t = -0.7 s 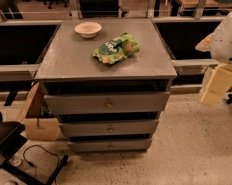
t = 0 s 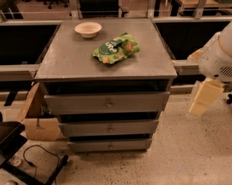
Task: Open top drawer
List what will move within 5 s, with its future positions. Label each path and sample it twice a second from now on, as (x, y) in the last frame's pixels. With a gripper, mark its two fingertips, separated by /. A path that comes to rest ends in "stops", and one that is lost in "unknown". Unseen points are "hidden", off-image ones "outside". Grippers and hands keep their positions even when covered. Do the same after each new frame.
gray top drawer: (107, 99) (107, 99) (107, 99) (107, 99) (107, 100) (107, 101) (107, 104) (107, 106) (107, 108) (106, 109) (106, 112)
robot gripper with yellow fingers: (192, 116)/(188, 113) (165, 128)/(162, 124) (150, 130)/(148, 126) (143, 128)/(141, 124) (142, 124)/(141, 120) (143, 121)/(143, 116) (144, 120)/(144, 116) (146, 120)/(145, 116) (147, 121)/(146, 117) (148, 124)/(147, 120) (152, 129)/(150, 125)

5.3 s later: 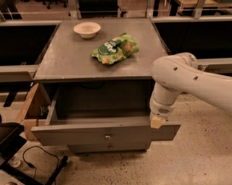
gray top drawer: (106, 115) (107, 115) (107, 116) (107, 116) (107, 116) (107, 116) (107, 116) (106, 121) (106, 130) stops
robot gripper with yellow fingers: (154, 134)/(153, 130) (156, 136)/(155, 132) (159, 139)/(158, 135) (158, 141)/(157, 136) (157, 143)/(156, 138) (157, 146)/(155, 141) (159, 154)/(157, 148) (165, 155)/(164, 150) (171, 158)/(169, 153) (173, 155)/(171, 150) (177, 145)/(175, 140)

